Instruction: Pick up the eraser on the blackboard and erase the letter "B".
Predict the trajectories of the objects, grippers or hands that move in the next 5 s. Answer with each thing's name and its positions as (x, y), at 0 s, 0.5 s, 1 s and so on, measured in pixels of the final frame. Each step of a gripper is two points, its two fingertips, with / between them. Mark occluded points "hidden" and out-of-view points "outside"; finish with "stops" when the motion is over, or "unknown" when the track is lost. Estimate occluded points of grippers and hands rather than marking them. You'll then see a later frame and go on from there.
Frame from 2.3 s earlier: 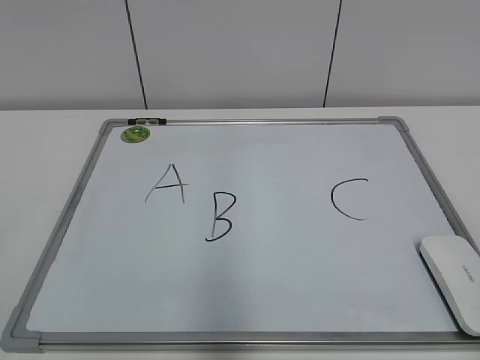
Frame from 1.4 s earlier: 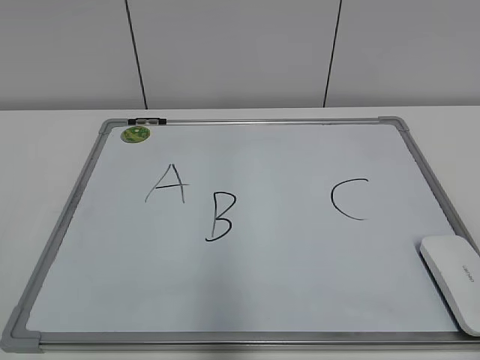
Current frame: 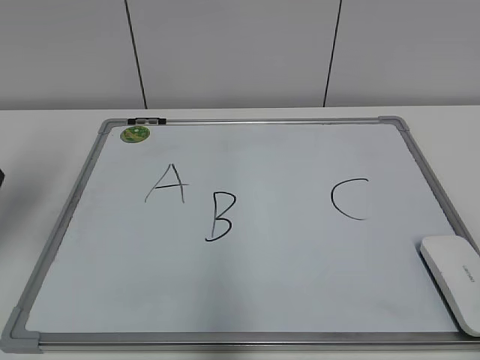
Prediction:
robot's left gripper: (14, 156)/(57, 156) (70, 168)/(101, 167) (94, 171)/(119, 169) (105, 186)/(126, 184) (111, 192)/(125, 191) (107, 192)/(121, 190) (109, 193)/(120, 191) (116, 192)/(117, 191) stops

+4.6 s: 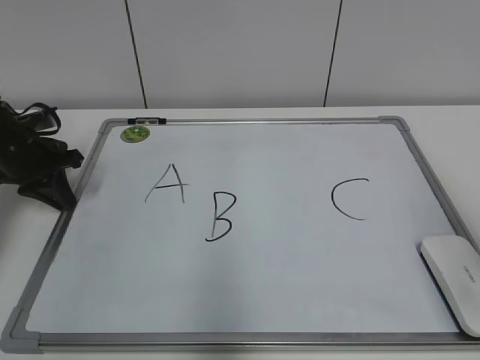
white eraser: (455, 284) (455, 284) (455, 284) (455, 284) (455, 284) (440, 265) (398, 210) (337, 177) (267, 184) (260, 191) (255, 192)
robot's right gripper: outside (478, 285)/outside (456, 288)/outside (443, 287)/outside (442, 294)/outside (445, 296)/outside (431, 234)/(473, 233) (299, 179)/(330, 167) (252, 196)/(277, 179) (246, 205)/(269, 187) (244, 205)/(266, 186)

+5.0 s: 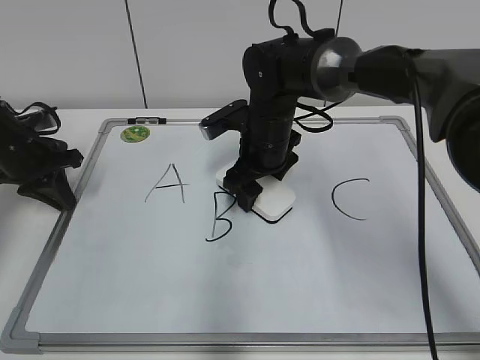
white eraser: (255, 192) (234, 204) (240, 201) (254, 192) (256, 191) (247, 201) (237, 212) (235, 218) (233, 224) stops
robot's right gripper: (244, 205)/(266, 187) (226, 219)/(246, 197) (232, 217)/(252, 195) (249, 207)/(269, 187) (248, 196)/(270, 176) (234, 221)/(256, 199) (222, 209)/(245, 187) (229, 214)/(252, 192) (223, 235)/(244, 211) (203, 257)/(224, 228) (203, 258)/(223, 228)

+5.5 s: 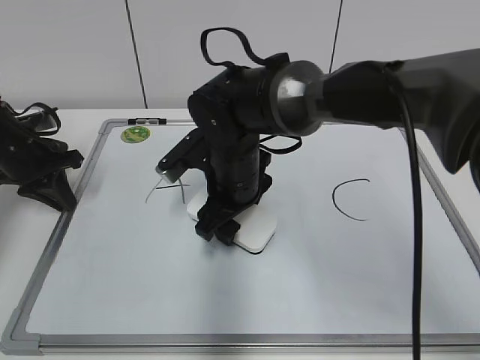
white eraser: (232, 220) (234, 219) (236, 219) (238, 218) (243, 216) (249, 196) (283, 145) (375, 166) (430, 181) (431, 187) (432, 194)
robot's right gripper: (227, 237)/(247, 210) (248, 221)/(267, 195) (247, 215)/(267, 190) (232, 234)/(251, 208) (207, 253)/(226, 223) (248, 224)/(267, 198) (269, 152)/(295, 130) (366, 173)/(400, 161) (426, 186)/(466, 183) (421, 193)/(459, 191) (414, 205)/(451, 204)

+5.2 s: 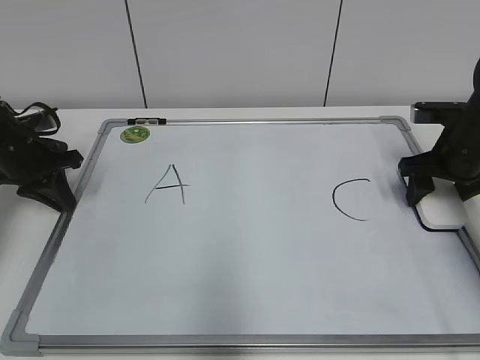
robot's left gripper: (115, 194)/(117, 193) (115, 194)/(117, 193) (115, 194)/(117, 193) (106, 158)/(124, 155) (71, 89)/(95, 87) outside outside outside outside outside outside
robot's right gripper: (412, 203)/(449, 202) (405, 196)/(444, 196) (413, 172)/(454, 171) (446, 112)/outside outside outside outside outside outside stops

